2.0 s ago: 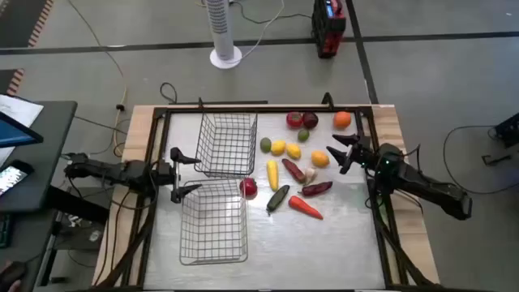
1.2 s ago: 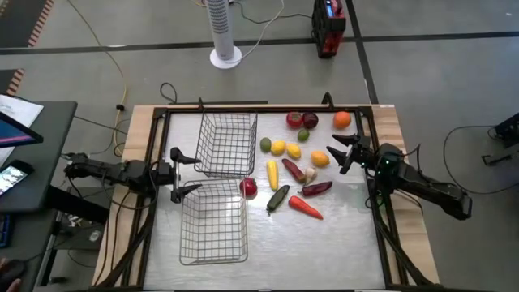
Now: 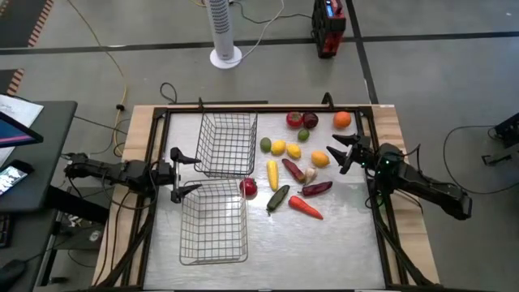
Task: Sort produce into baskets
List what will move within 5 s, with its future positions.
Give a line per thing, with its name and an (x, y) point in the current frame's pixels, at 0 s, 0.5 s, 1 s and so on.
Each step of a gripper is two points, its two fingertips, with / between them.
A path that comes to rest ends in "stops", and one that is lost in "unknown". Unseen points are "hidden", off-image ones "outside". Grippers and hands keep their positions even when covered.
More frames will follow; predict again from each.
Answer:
robot's left gripper: (201, 163)/(202, 185) (201, 163)/(202, 185) (202, 164)/(201, 181) (202, 164)/(201, 180) (202, 162)/(201, 178) (195, 149)/(201, 165) (196, 150)/(201, 164) (190, 138)/(198, 154) (224, 127)/(234, 148) (263, 145)/(264, 167) (271, 160)/(267, 180)
robot's right gripper: (326, 147)/(333, 136) (326, 147)/(333, 136) (327, 146)/(333, 136) (329, 142)/(334, 134) (328, 149)/(330, 140) (325, 156)/(326, 146) (323, 158)/(322, 148) (315, 167)/(316, 155) (309, 167)/(310, 154) (308, 173)/(309, 161) (309, 174)/(311, 162)

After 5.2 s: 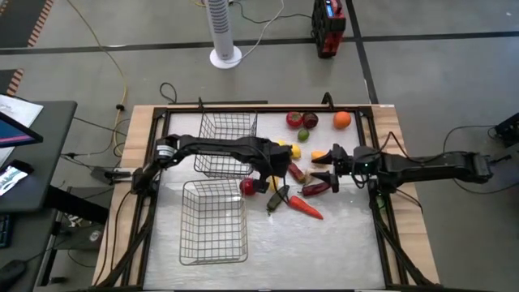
dark green pepper: (277, 199) (277, 199) hidden hidden (278, 196) (280, 193) (281, 189) (256, 161) (235, 142) (233, 157) (232, 163)
robot's left gripper: (272, 164)/(266, 183) (276, 174)/(269, 188) (277, 194)/(276, 210) (279, 192)/(283, 208) (273, 192)/(278, 207) (272, 191)/(275, 203) (276, 186)/(277, 193) (255, 146)/(258, 153) (227, 136)/(234, 144) (243, 136)/(251, 147) (280, 171)/(280, 184)

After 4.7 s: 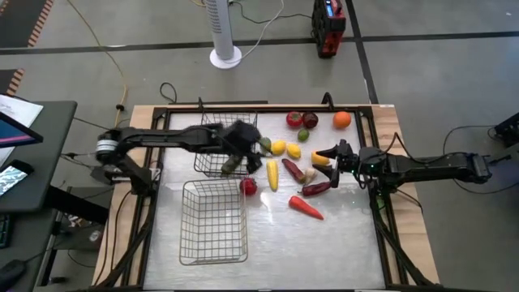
orange carrot: (305, 208) (305, 208) (305, 208) (305, 208) (304, 207) (302, 201) (279, 164) (240, 141) (225, 143) (227, 146) (230, 150)
robot's left gripper: (258, 141)/(264, 153) (290, 185)/(287, 199) (300, 197)/(297, 210) (297, 195)/(294, 208) (296, 195)/(294, 208) (294, 196)/(292, 203) (272, 154)/(271, 162) (225, 131)/(231, 138) (223, 137)/(234, 148) (247, 151)/(255, 166) (264, 169)/(270, 185)

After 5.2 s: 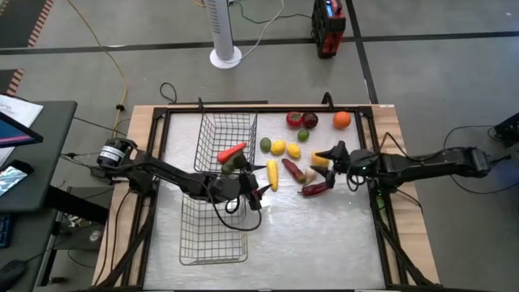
reddish sweet potato: (294, 170) (294, 170) (294, 170) (294, 170) (294, 170) (292, 170) (284, 163) (275, 171) (273, 170) stops
robot's left gripper: (267, 167)/(272, 183) (262, 162)/(269, 178) (237, 155)/(246, 171) (236, 158)/(244, 174) (239, 163)/(245, 179) (243, 165)/(249, 181) (252, 164)/(258, 180) (259, 160)/(263, 176) (262, 163)/(264, 178) (262, 164)/(263, 171) (262, 163)/(263, 168)
robot's right gripper: (310, 167)/(315, 155) (288, 175)/(294, 162) (282, 174)/(290, 161) (294, 175)/(301, 163) (295, 173)/(299, 165) (294, 173)/(297, 165) (287, 169)/(289, 159) (278, 176)/(279, 166) (273, 178)/(274, 167) (272, 179)/(274, 167) (272, 177)/(274, 161)

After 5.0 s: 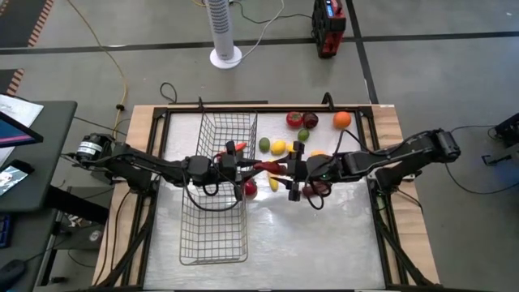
reddish sweet potato: (270, 168) (269, 168) (255, 165) (238, 162) (224, 159) stops
dark red chili pepper: (316, 189) (316, 189) (316, 189) (316, 189) (316, 189) (316, 189) hidden hidden hidden (279, 171) (279, 168)
robot's left gripper: (262, 163)/(263, 168) (262, 163)/(263, 168) (238, 143)/(241, 147) (223, 135)/(231, 143) (232, 134)/(240, 144) (237, 140)/(243, 151) (237, 140)/(243, 152) (238, 140)/(244, 152) (269, 162)/(271, 175) (283, 161)/(285, 175) (285, 162)/(287, 173)
robot's right gripper: (272, 177)/(274, 161) (271, 172)/(274, 156) (281, 165)/(285, 149) (286, 173)/(289, 158) (287, 174)/(292, 161) (302, 193)/(303, 180) (308, 198)/(308, 186) (304, 193)/(304, 185) (283, 179)/(282, 167) (274, 178)/(273, 165) (274, 176)/(273, 162)

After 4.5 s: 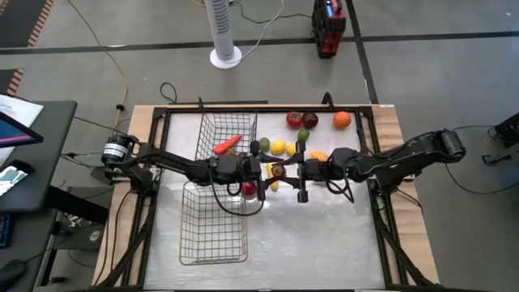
dark red chili pepper: (278, 171) (279, 168) (278, 165) (270, 162) (246, 144) (236, 146) stops
yellow lemon: (294, 151) (294, 151) (294, 151) (294, 151) (294, 151) (294, 151) (294, 151) (294, 151) (297, 151) (297, 149) (271, 171)
robot's left gripper: (283, 160)/(286, 175) (285, 162)/(287, 173) (285, 165)/(286, 171) (272, 161)/(273, 167) (243, 140)/(245, 145) (226, 136)/(232, 146) (242, 136)/(249, 149) (246, 138)/(252, 152) (246, 138)/(252, 152) (247, 140)/(253, 154) (250, 143)/(254, 158)
robot's right gripper: (273, 177)/(273, 165) (274, 176)/(273, 162) (272, 174)/(273, 155) (295, 168)/(299, 146) (301, 180)/(306, 161) (301, 179)/(307, 160) (296, 166)/(305, 150) (289, 153)/(298, 139) (292, 156)/(299, 144) (290, 153)/(296, 142) (271, 188)/(270, 174)

